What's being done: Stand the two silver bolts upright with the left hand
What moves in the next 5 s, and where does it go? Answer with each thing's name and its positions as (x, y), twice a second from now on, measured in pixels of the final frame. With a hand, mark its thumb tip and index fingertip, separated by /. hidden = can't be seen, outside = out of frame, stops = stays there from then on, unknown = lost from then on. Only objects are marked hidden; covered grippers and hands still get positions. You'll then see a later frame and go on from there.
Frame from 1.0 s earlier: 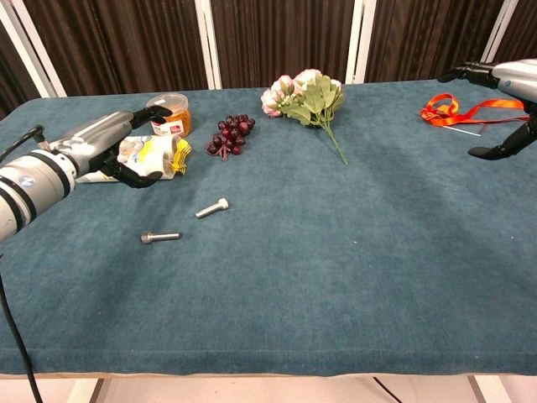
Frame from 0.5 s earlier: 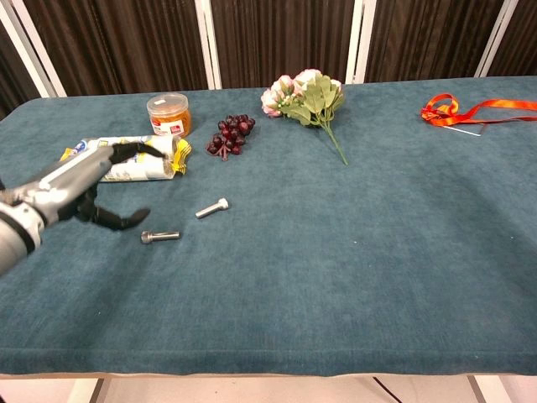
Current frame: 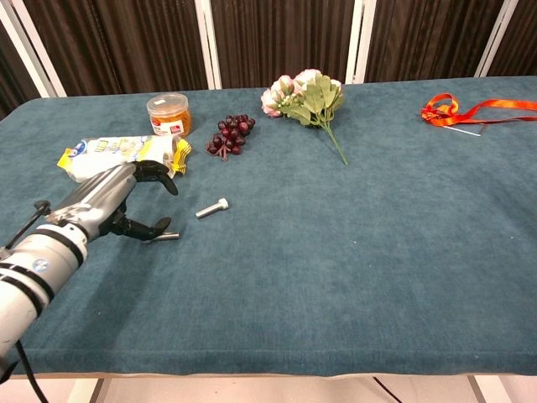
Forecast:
silver bolt: (213, 208) (213, 208) (214, 209) (218, 209) (213, 196) (215, 197) stops
left hand: (169, 219)/(176, 194) (196, 222)/(199, 201) (206, 218)/(208, 208) (208, 214)/(210, 206) (209, 196)/(211, 187) (212, 197)/(213, 188) (216, 197)/(216, 186) (216, 197)/(220, 181) (191, 215)/(199, 195) (168, 239)/(177, 221) (170, 238)/(176, 229)

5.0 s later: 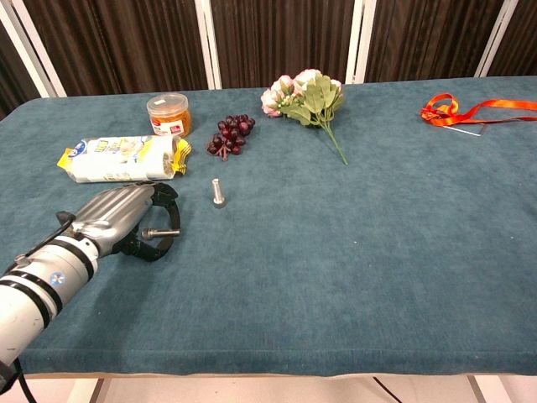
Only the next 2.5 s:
silver bolt: (160, 233) (160, 235) (167, 220) (161, 221) (156, 219) (156, 219)
left hand: (170, 238)/(176, 229) (175, 238)/(179, 230) (171, 221)/(174, 212) (164, 217)/(166, 210) (159, 217)/(161, 210) (128, 208)/(142, 163)

